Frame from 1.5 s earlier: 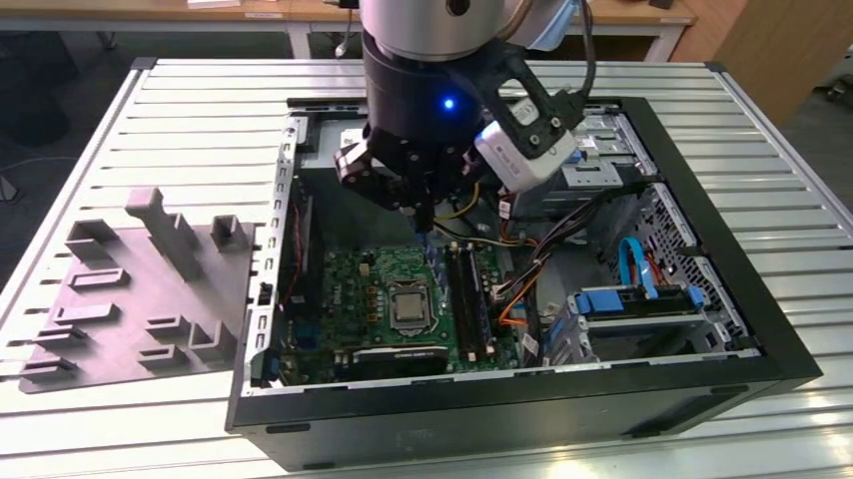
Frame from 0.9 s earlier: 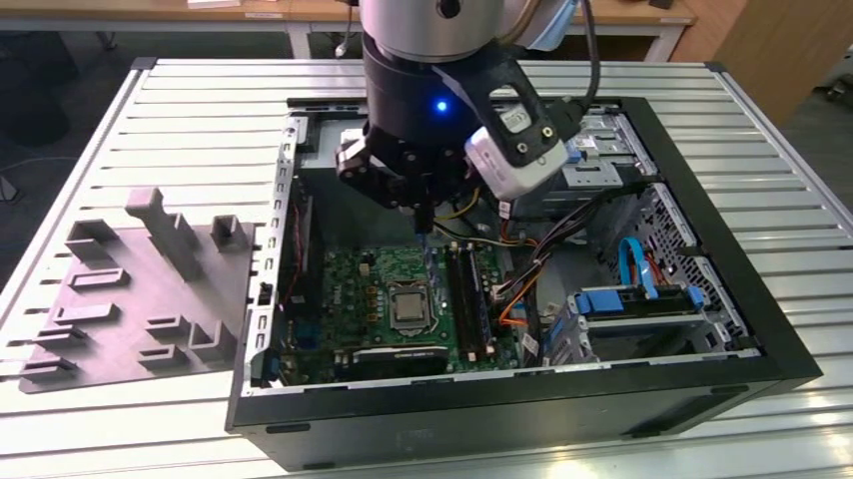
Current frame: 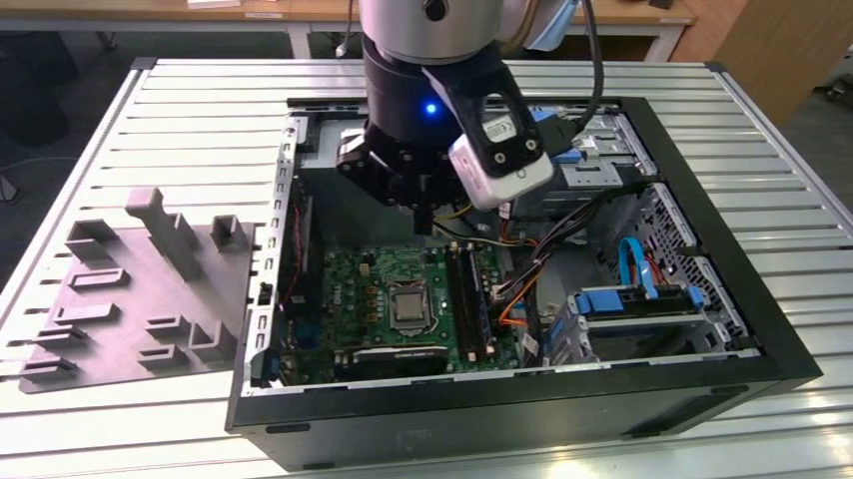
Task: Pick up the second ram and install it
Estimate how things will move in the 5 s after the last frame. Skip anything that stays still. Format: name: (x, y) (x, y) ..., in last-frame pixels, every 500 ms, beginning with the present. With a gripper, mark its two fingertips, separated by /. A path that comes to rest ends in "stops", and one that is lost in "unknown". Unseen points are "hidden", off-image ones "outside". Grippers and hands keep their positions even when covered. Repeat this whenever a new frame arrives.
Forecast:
blue RAM stick: (424, 233) (424, 234) (427, 235) (434, 236) (441, 238) (448, 240) (455, 242) (463, 249) (468, 254) (468, 258) (468, 262)
gripper: (426, 237)/(425, 237) (426, 237)/(425, 237) (426, 238)/(425, 238) (426, 238)/(424, 238) (426, 238)/(425, 239) (438, 240)/(436, 240) (454, 242)/(453, 242) (463, 247)/(462, 247) (468, 252)/(466, 252) (469, 255)/(467, 255) (468, 259)/(467, 259)

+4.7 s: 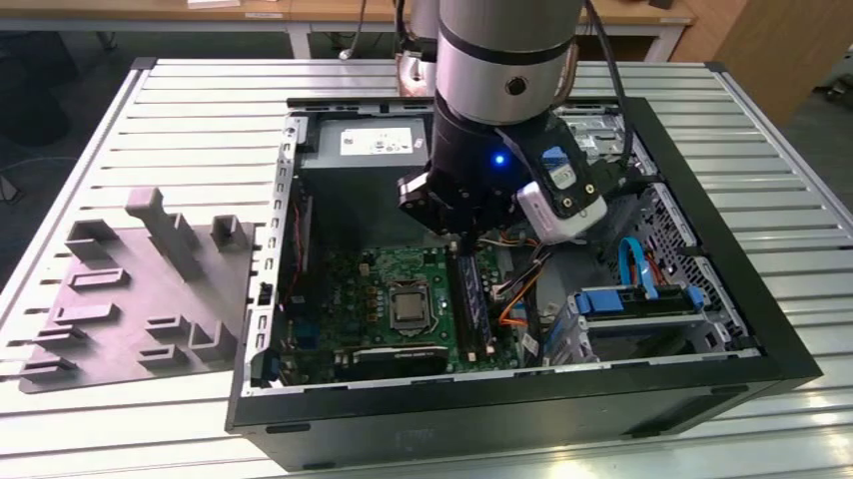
blue RAM stick: (468, 259) (469, 264) (469, 269) (470, 272) (471, 275) (471, 278) (472, 280) (473, 283) stops
gripper: (468, 257)/(467, 257) (468, 261)/(467, 261) (468, 265)/(467, 266) (470, 269)/(468, 269) (471, 271)/(470, 271) (472, 274)/(471, 274) (472, 275)/(471, 276) (474, 278)/(473, 278) stops

